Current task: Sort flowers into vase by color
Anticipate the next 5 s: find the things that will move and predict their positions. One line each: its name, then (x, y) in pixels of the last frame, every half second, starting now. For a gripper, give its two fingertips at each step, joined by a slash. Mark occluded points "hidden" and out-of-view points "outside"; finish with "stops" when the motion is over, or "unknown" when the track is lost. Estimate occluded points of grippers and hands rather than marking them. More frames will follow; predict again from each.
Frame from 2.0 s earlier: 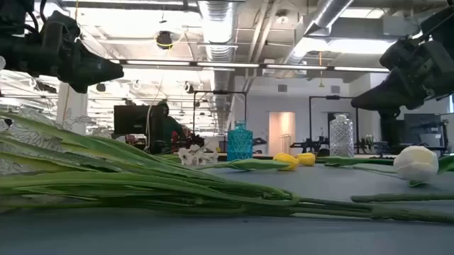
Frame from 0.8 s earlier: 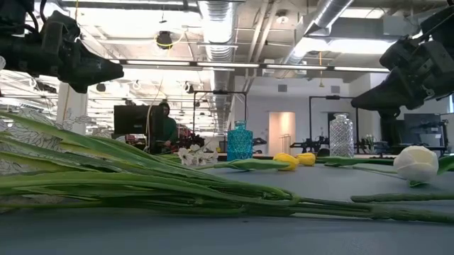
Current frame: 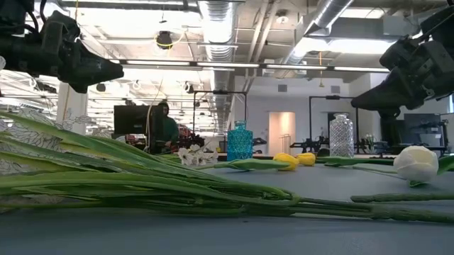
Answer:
white blossom bunch with green leaves: (183, 157) (183, 157) (183, 157) (183, 157) (183, 157) (183, 157) (183, 157) (184, 147) (186, 123) (188, 98) (194, 53)
white tulip: hidden hidden hidden hidden hidden hidden hidden hidden hidden (123, 126) (115, 155)
robot's left gripper: (123, 75)/(122, 71) (123, 75)/(122, 71) (123, 75)/(123, 70) (124, 53)/(124, 46) (139, 49)/(140, 44) (147, 71)/(149, 68) (140, 116)/(142, 117) (131, 151)/(132, 154) (134, 164)/(135, 165) (169, 120)/(169, 120) (180, 66)/(180, 66)
robot's right gripper: (354, 106)/(352, 107) (354, 106)/(352, 107) (354, 106)/(352, 108) (348, 102)/(347, 103) (340, 56)/(339, 59) (322, 23)/(321, 26) (280, 16)/(278, 19) (275, 36)/(272, 43) (278, 42)/(274, 51) (296, 46)/(290, 56) (299, 45)/(293, 55)

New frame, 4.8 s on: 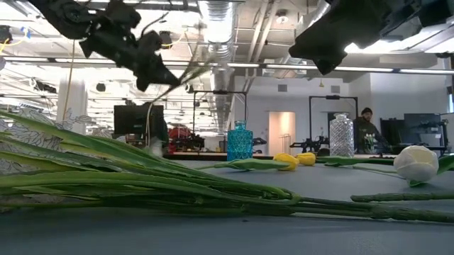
white blossom bunch with green leaves: (199, 67) (188, 34) (194, 16) (213, 21) (214, 26) (219, 26) (228, 25) (231, 25) (230, 26) stops
white tulip: (117, 153) (113, 158) (110, 161) stops
robot's left gripper: (181, 81)/(181, 81) (175, 38)/(175, 38) outside outside outside outside (229, 19)/(225, 8) (232, 37)/(231, 23) (243, 41)/(242, 27) (241, 34)/(240, 28) (240, 32)/(240, 32)
robot's right gripper: (299, 44)/(292, 55) (291, 50)/(286, 59) (249, 6)/(249, 17) (207, 7)/(213, 24) (207, 17)/(212, 30) (210, 27)/(211, 28) (225, 41)/(226, 43) (225, 49)/(225, 50) (225, 51)/(225, 52) (224, 50)/(225, 52) (228, 48)/(231, 55)

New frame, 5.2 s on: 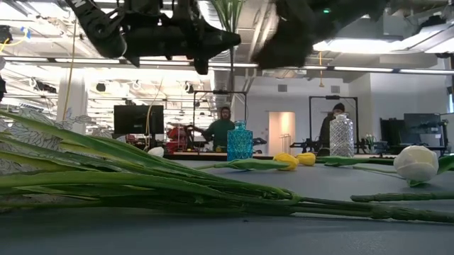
white blossom bunch with green leaves: (229, 30) (274, 23) (319, 27) (322, 34) (326, 38) (328, 53) (330, 69) (336, 89) stops
robot's left gripper: (241, 40)/(241, 40) (291, 37)/(291, 37) (340, 51)/(340, 51) (338, 63)/(338, 63) (343, 67)/(343, 67) (342, 80)/(342, 80) (339, 92)/(344, 91) (329, 101)/(335, 98) (282, 87)/(283, 81) (226, 11)/outside outside
robot's right gripper: (259, 63)/(264, 72) (341, 95)/(347, 103) (355, 109)/(359, 117) (359, 115)/(362, 122) (354, 107)/(358, 116) (351, 100)/(354, 112) (348, 98)/(352, 110) (349, 98)/(353, 110) (351, 89)/(352, 102) (350, 71)/(348, 89) (362, 25)/(344, 57)

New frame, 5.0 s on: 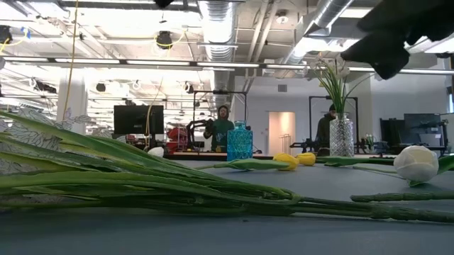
white blossom bunch with green leaves: (135, 177) (135, 177) (135, 177) (131, 179) (149, 120) hidden hidden (309, 25) (300, 24) (298, 25) (278, 29)
robot's left gripper: outside (185, 11)/outside (194, 32)/(182, 18) (201, 36)/(192, 26) (212, 27)/(206, 16) (218, 41)/(218, 36) outside outside outside outside outside
robot's right gripper: (362, 25)/(344, 57) (359, 2)/(317, 44) (332, 157)/(303, 166) outside (327, 113)/(326, 113) outside outside outside outside (271, 1)/(270, 4) outside/(283, 16)

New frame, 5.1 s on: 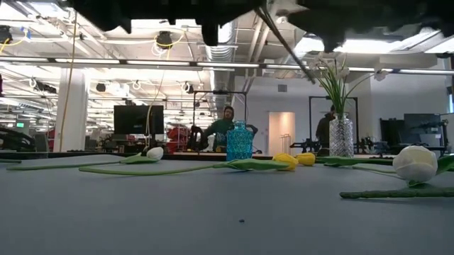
white blossom bunch with green leaves: (275, 30) (281, 32) (295, 34) (302, 38) (303, 40) (306, 40) (308, 40) (309, 41) (319, 50) (324, 61) (326, 67)
robot's left gripper: (266, 1)/(266, 0) (289, 35)/(289, 35) (312, 56)/(312, 56) (314, 51)/(314, 51) (318, 58)/(318, 58) (319, 60)/(319, 60) (322, 62)/(322, 62) (321, 66)/(321, 66) (333, 79)/(333, 79) (331, 91)/(331, 91) (331, 92)/(331, 92)
robot's right gripper: (302, 4)/(292, 24) (411, 53)/(389, 75) (424, 52)/(404, 74) (422, 55)/(404, 75) (421, 52)/(403, 72) (420, 52)/(402, 72) (373, 69)/(370, 82) (364, 84)/(364, 93) (367, 101)/(368, 108) (367, 89)/(370, 96) (366, 93)/(371, 98)

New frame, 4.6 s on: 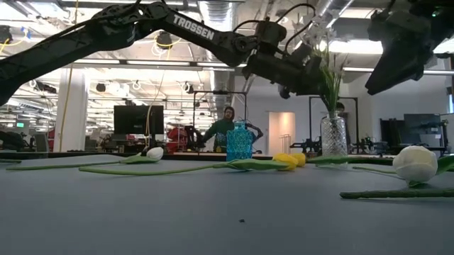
white blossom bunch with green leaves: (326, 64) (327, 68) (328, 72) stops
white tulip: (414, 166) (414, 166) (414, 166) (414, 166) (414, 166) (414, 166) (414, 166) (414, 166) (414, 166) (407, 166) (411, 94)
robot's left gripper: (331, 90)/(331, 90) (330, 93)/(330, 93) (333, 102)/(335, 102) (320, 106)/(326, 104) (295, 103)/(299, 100) (257, 33)/(259, 29) (222, 33)/(224, 27) (213, 40)/(216, 33) (214, 42)/(215, 36) (215, 38)/(217, 31) (215, 39)/(217, 31)
robot's right gripper: (367, 89)/(370, 94) (366, 94)/(371, 99) (367, 94)/(371, 99) (370, 96)/(374, 101) (374, 96)/(377, 102) (381, 92)/(382, 98) (403, 86)/(391, 95) (390, 151)/(379, 149) (420, 166)/(390, 162) (414, 187)/(392, 184) (416, 141)/(414, 141)

